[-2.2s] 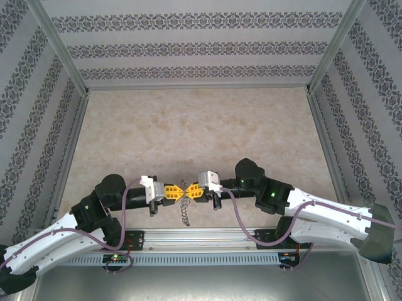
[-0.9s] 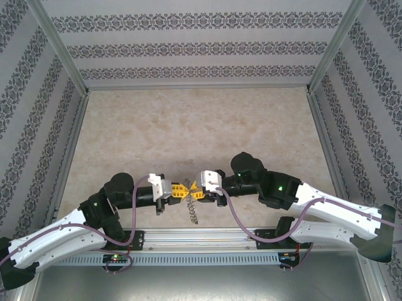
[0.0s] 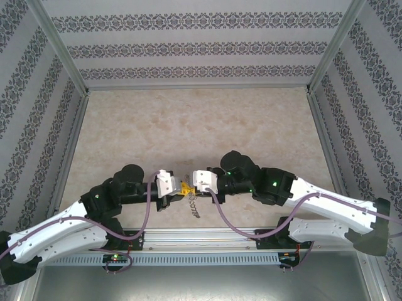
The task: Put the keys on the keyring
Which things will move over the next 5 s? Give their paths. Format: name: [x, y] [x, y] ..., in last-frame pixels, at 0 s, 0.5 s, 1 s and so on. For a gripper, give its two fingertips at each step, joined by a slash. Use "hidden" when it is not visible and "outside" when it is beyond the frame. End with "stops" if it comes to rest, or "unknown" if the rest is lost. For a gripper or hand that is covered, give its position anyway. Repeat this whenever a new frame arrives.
robot's left gripper: [190, 190]/[190, 190] [195, 192]/[195, 193] [195, 191]/[195, 191] [193, 182]/[194, 185] [191, 189]/[192, 189] stops

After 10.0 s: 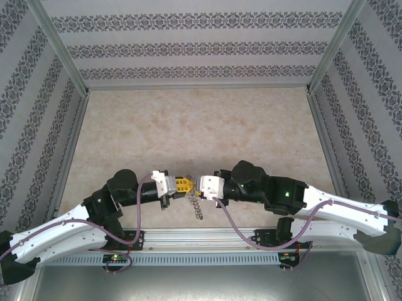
metal ring disc with small keyrings: [194, 197] [194, 194] [193, 194] [192, 194] [190, 193] [188, 190] [191, 183] [193, 175] [207, 159] [204, 166] [198, 172]
key with green tag: hidden hidden hidden [194, 188] [194, 189] [193, 189] hidden hidden hidden [197, 166] [192, 175]
robot's left gripper: [193, 185]/[193, 185] [194, 185]/[194, 185] [193, 185]/[193, 186] [189, 186]/[189, 187] [191, 183]/[191, 184] [192, 182]/[192, 183] [189, 174]/[190, 175] [190, 161]/[190, 161] [203, 148]/[203, 148] [195, 163]/[195, 163] [181, 176]/[185, 179]
robot's right gripper: [195, 188]/[195, 185] [195, 187]/[195, 187] [195, 187]/[195, 187] [193, 190]/[193, 186] [196, 190]/[196, 187] [197, 194]/[197, 185] [202, 183]/[206, 171] [223, 159]/[241, 145] [231, 157]/[252, 145] [234, 156]/[256, 145] [235, 157]/[257, 146]

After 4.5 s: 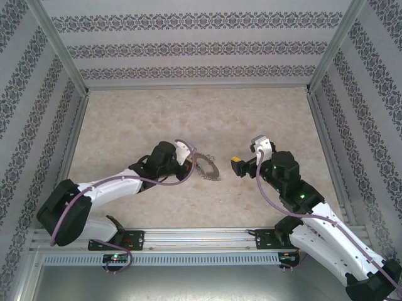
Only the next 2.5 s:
metal ring disc with small keyrings: [204, 166] [198, 172] [193, 177] stops
key with green tag: [197, 166] [192, 175] [187, 182] stops
robot's left gripper: [195, 163]/[195, 164] [181, 176]/[185, 179] [160, 159]/[179, 171] [131, 150]/[154, 153] [110, 148]/[134, 145] [115, 150]/[137, 148]
robot's right gripper: [234, 156]/[256, 145] [236, 157]/[257, 146] [245, 161]/[268, 153] [258, 155]/[281, 153] [256, 148]/[277, 146] [260, 136]/[281, 136]

